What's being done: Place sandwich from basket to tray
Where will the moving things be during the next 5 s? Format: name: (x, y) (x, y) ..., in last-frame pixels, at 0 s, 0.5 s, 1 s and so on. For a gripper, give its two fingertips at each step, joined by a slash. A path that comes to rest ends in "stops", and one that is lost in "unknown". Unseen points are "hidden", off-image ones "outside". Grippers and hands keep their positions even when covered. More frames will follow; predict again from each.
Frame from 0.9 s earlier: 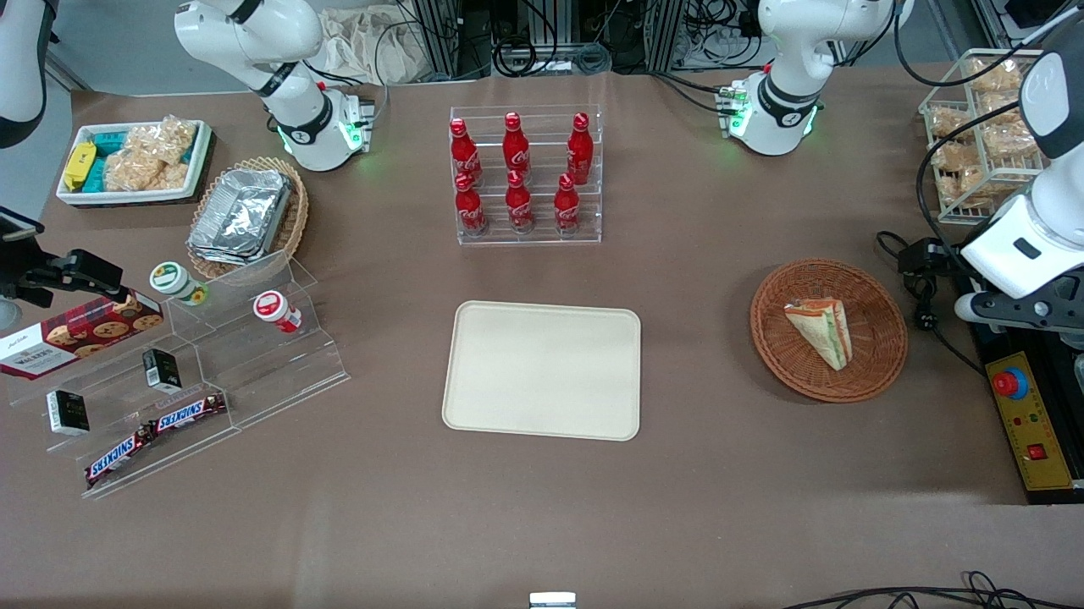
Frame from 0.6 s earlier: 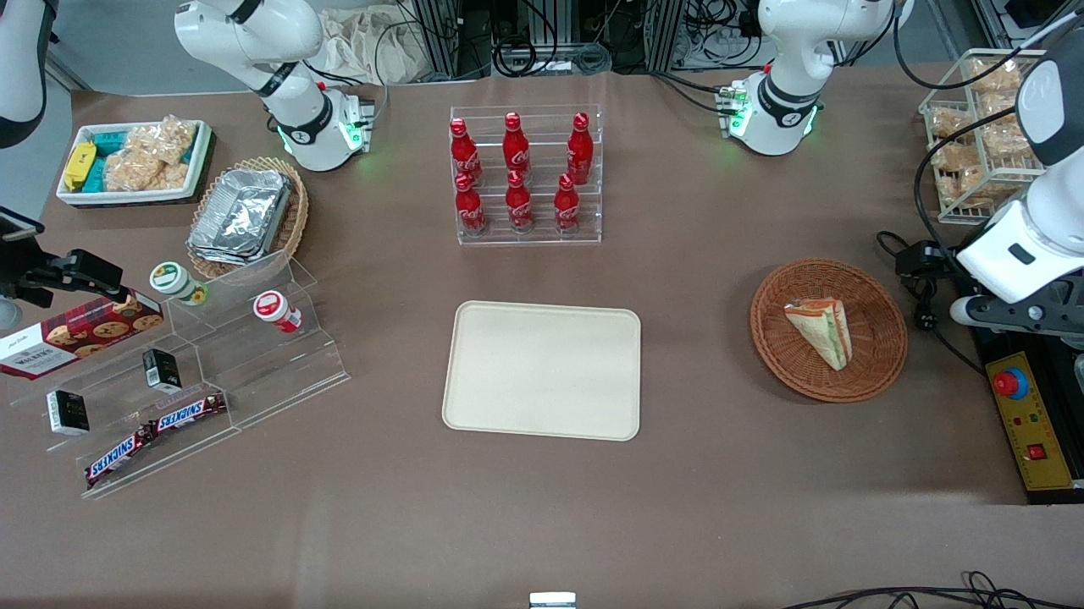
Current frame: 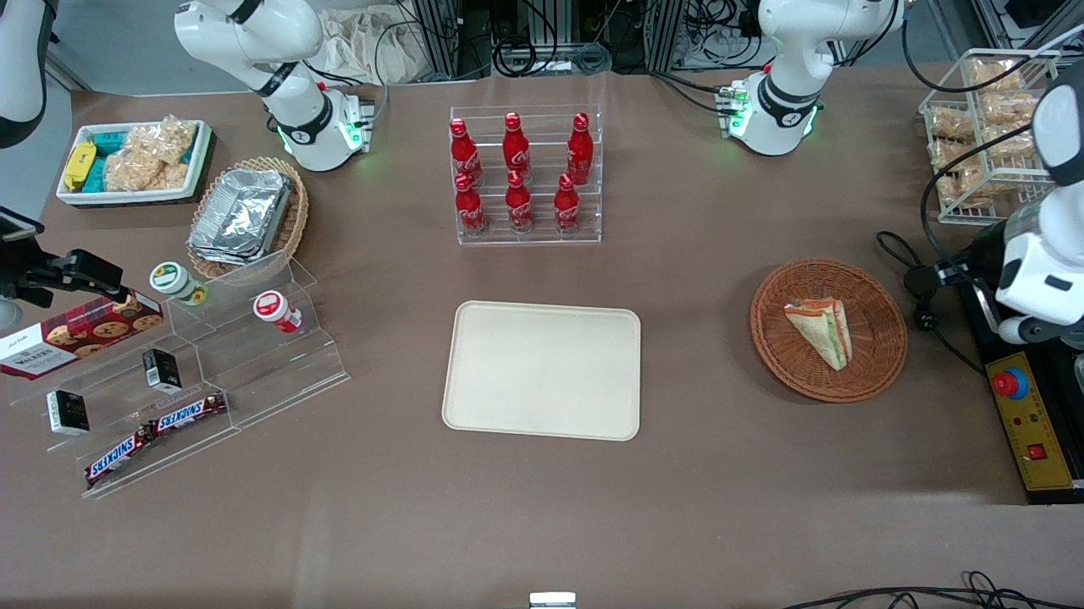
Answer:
wrapped triangular sandwich: (821, 330) (821, 330) (821, 330) (821, 330) (821, 330) (821, 330) (801, 331) (745, 335) (701, 338) hidden hidden
gripper: (914, 292)/(975, 272) (894, 324)/(940, 296) (851, 335)/(881, 303) (821, 339)/(850, 308) (817, 337)/(846, 306) (820, 342)/(840, 318) (832, 334)/(841, 325) (853, 325)/(862, 320) (671, 339)/(682, 338) (611, 362)/(621, 361) (607, 357)/(616, 356)

